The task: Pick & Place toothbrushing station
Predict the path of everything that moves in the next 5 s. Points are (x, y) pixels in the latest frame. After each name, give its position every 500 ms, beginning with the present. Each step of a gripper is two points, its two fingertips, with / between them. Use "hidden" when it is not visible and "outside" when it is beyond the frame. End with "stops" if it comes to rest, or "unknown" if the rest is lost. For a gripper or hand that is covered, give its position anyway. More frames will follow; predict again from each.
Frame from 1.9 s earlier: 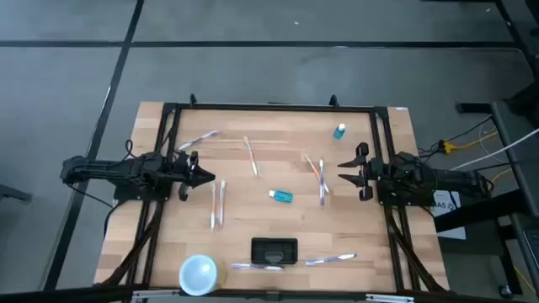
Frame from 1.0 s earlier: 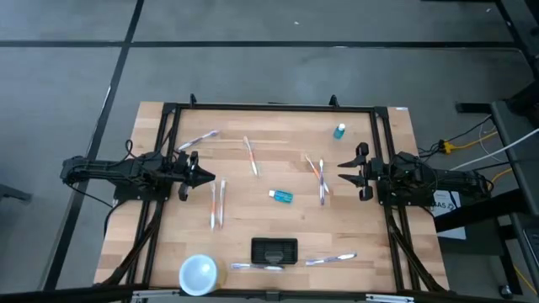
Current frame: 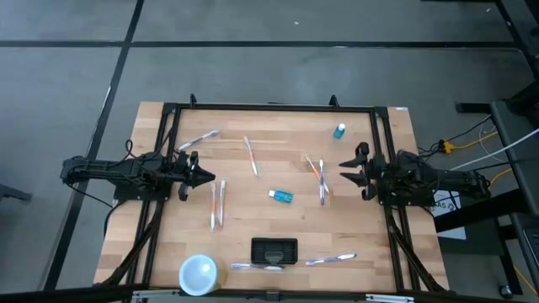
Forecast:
robot's left gripper: (216, 177)/(215, 179) (216, 175)/(216, 177) (210, 146)/(210, 146) (193, 147)/(192, 148) (177, 138)/(175, 139) (234, 120)/(235, 122) (220, 113)/(222, 115) (213, 121)/(214, 123) (212, 127)/(212, 130) (217, 122)/(217, 125) (224, 124)/(224, 127)
robot's right gripper: (340, 173)/(339, 165) (346, 148)/(344, 147) (385, 145)/(377, 140) (400, 146)/(392, 137) (382, 144)/(374, 135) (348, 143)/(354, 137) (346, 131)/(355, 130) (337, 132)/(345, 129) (343, 125)/(351, 119) (341, 129)/(348, 122) (341, 133)/(348, 127)

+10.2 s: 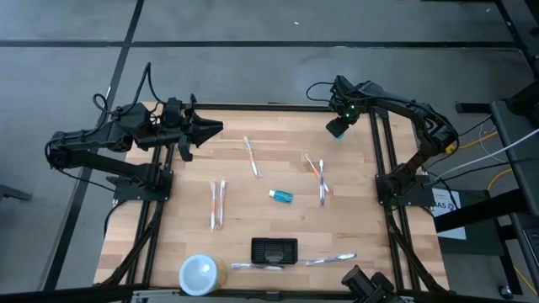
small teal mouthwash bottle: (339, 131) (331, 142) (313, 181) (291, 222) (279, 246) (276, 254) (276, 253) (274, 254) (274, 254) (274, 254) hidden
robot's left gripper: (223, 123)/(223, 126) (224, 124)/(224, 128) (223, 130)/(224, 133) (217, 133)/(219, 136) (213, 140)/(214, 142) (213, 148)/(215, 151) stops
robot's right gripper: (340, 128)/(343, 125) (333, 132)/(336, 130) (318, 180)/(320, 177) (295, 222)/(297, 217) (288, 243)/(290, 238) (281, 251)/(283, 245) (281, 247)/(283, 241) (278, 251)/(280, 245) stops

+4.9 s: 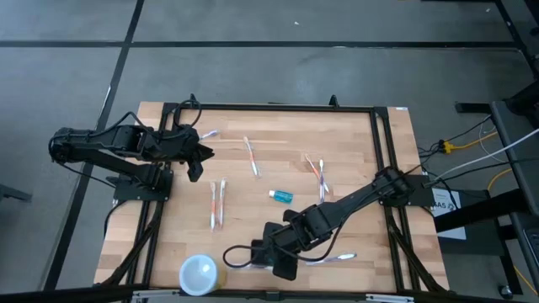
robot's left gripper: (213, 151)/(215, 154) (213, 151)/(214, 154) (213, 151)/(214, 154) (213, 151)/(214, 154) (213, 151)/(214, 154) (208, 143)/(209, 146) (195, 138)/(196, 140) (200, 136)/(200, 139) (204, 135)/(204, 138) (206, 139)/(207, 142) (211, 143)/(211, 146)
robot's right gripper: (279, 255)/(280, 249) (278, 254)/(279, 247) (276, 258)/(277, 250) (276, 253)/(277, 245) (274, 255)/(277, 240) (278, 218)/(284, 202) (312, 191)/(323, 184) (323, 164)/(334, 162) (320, 162)/(330, 159) (312, 162)/(321, 157) (288, 194)/(292, 186)

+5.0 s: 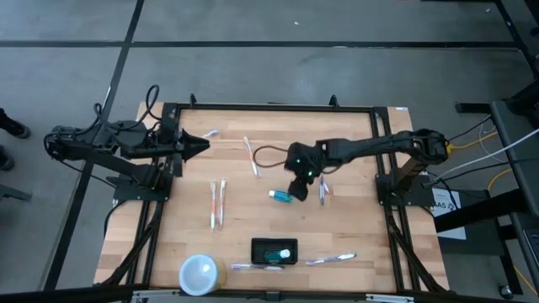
small teal mouthwash bottle: (281, 196) (281, 196) (281, 196) (281, 195) (281, 194) (269, 190) (269, 212) (275, 224) (276, 230) (274, 235) (272, 237)
robot's left gripper: (211, 143)/(211, 146) (213, 144)/(213, 148) (212, 151)/(213, 154) (212, 155)/(212, 158) (212, 157)/(212, 160) (210, 150)/(210, 153) (210, 143)/(211, 146) (215, 152)/(216, 155) (222, 164)/(223, 167) (222, 172)/(223, 175) (220, 174)/(221, 178)
robot's right gripper: (288, 194)/(292, 186) (274, 198)/(277, 190) (269, 199)/(272, 190) (270, 200)/(272, 190) (271, 195)/(272, 191) (258, 180)/(261, 176) (266, 201)/(270, 198) (271, 220)/(274, 216) (274, 220)/(278, 216) (270, 227)/(273, 223) (267, 232)/(271, 228)

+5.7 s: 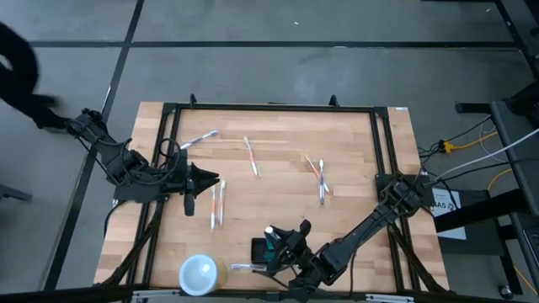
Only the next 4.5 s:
small teal mouthwash bottle: (269, 238) (269, 242) (268, 247) stops
robot's left gripper: (220, 176)/(221, 180) (220, 176)/(220, 180) (220, 185)/(220, 188) (218, 197)/(217, 202) (217, 197)/(216, 201) (217, 209)/(216, 213) (215, 212)/(214, 217) stops
robot's right gripper: (266, 230)/(270, 226) (264, 231)/(270, 225) (272, 238)/(278, 231) (300, 246)/(302, 235) (323, 276)/(323, 268) (309, 272)/(308, 265) (311, 267)/(310, 260) (310, 266)/(310, 260) (311, 261)/(311, 261) (305, 240)/(305, 240)

